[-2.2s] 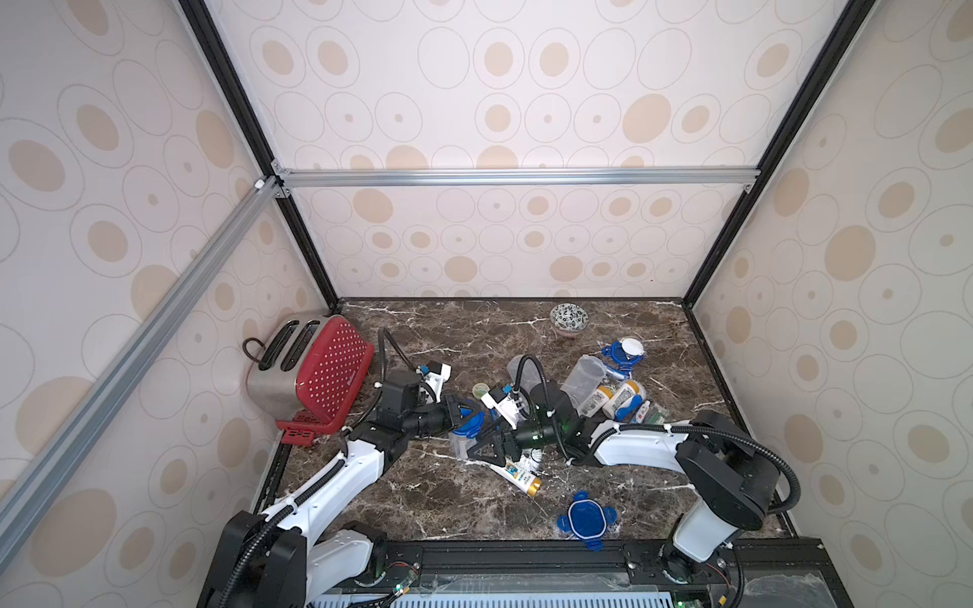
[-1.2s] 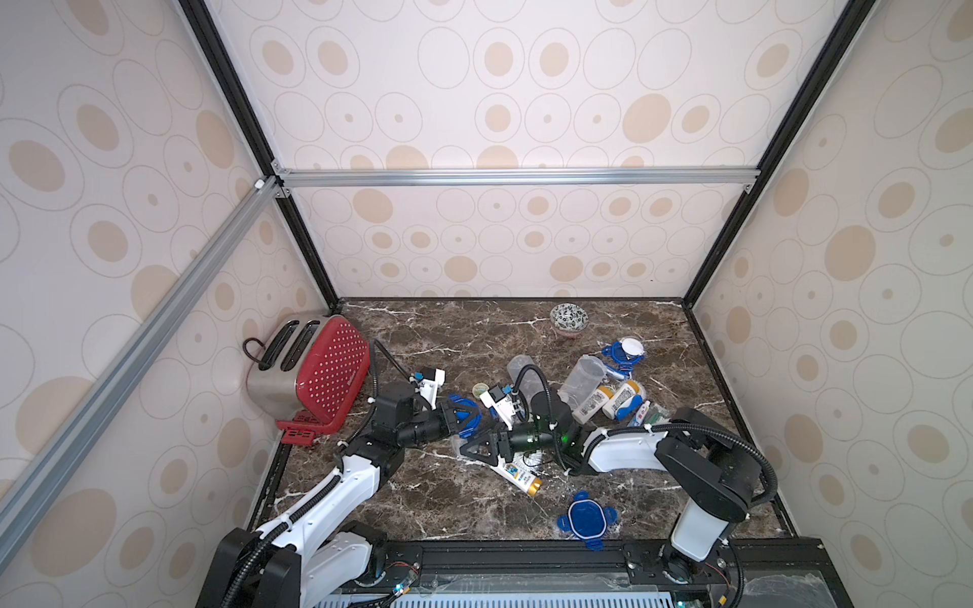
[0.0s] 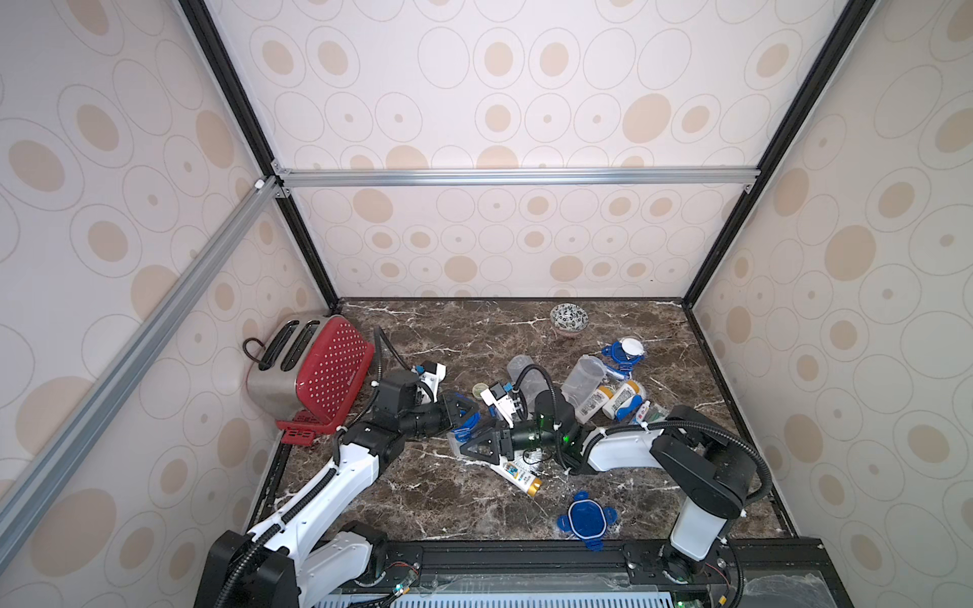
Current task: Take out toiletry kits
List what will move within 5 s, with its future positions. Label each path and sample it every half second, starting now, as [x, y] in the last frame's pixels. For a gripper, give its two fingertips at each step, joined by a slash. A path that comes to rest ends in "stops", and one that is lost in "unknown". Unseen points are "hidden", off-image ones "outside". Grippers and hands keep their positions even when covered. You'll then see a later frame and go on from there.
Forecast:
clear plastic container: [467, 442] [468, 459] [465, 457] [464, 454] [464, 454] [463, 456] [450, 444] [432, 427] [421, 406] stops
blue clip-on lid: [470, 426] [456, 433] [465, 412] [470, 399] stops
toothbrush and toothpaste pack: hidden [474, 462] [472, 455] [471, 451] hidden hidden hidden [435, 433] [426, 413] hidden hidden
white bottle with yellow cap: hidden [465, 461] [463, 455] [462, 451] [461, 452] [460, 453] [447, 443] [430, 429] hidden hidden hidden
robot's left gripper: [472, 410]/[477, 407] [467, 414]/[474, 410] [461, 404]/[469, 400] [412, 407]/[431, 400] [365, 419]/[396, 407] [365, 421]/[396, 410] [368, 421]/[399, 410] [373, 422]/[409, 411] [384, 430]/[422, 417] [401, 426]/[432, 413] [407, 422]/[431, 412]
robot's right gripper: [462, 450]/[465, 439] [461, 454]/[462, 445] [457, 442]/[458, 430] [463, 453]/[481, 428] [454, 473]/[476, 445] [454, 467]/[474, 447] [442, 457]/[465, 451] [423, 421]/[436, 438] [418, 396]/[422, 418] stops

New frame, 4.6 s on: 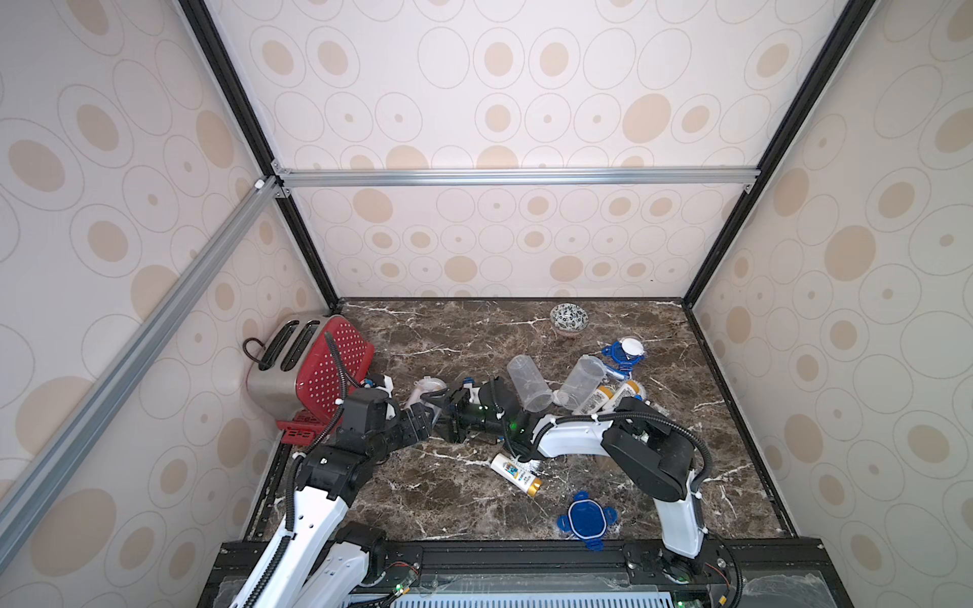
clear plastic container: [421, 404] [421, 404] [434, 414] [435, 415] [433, 392] [447, 391] [454, 394] [453, 402] stops
toothbrush and toothpaste pack: hidden hidden [438, 423] [446, 435] [434, 445] stops
white bottle with yellow cap: hidden hidden [441, 416] [454, 428] [455, 437] stops
robot's left gripper: [403, 425]/[432, 412] [407, 422]/[431, 412] [403, 420]/[429, 412] [410, 405]/[436, 400] [409, 377]/[436, 374] [430, 395]/[453, 388] [432, 401]/[452, 393] [406, 415]/[439, 401] [365, 406]/[405, 392] [356, 391]/[395, 383] [364, 383]/[401, 379]
robot's right gripper: [422, 398]/[425, 421] [422, 397]/[425, 420] [444, 392]/[454, 420] [485, 405]/[502, 425] [499, 409]/[519, 423] [533, 405]/[560, 405] [548, 417]/[576, 414] [550, 413]/[583, 408] [582, 399]/[621, 392] [639, 404]/[680, 410] [633, 391]/[672, 397]

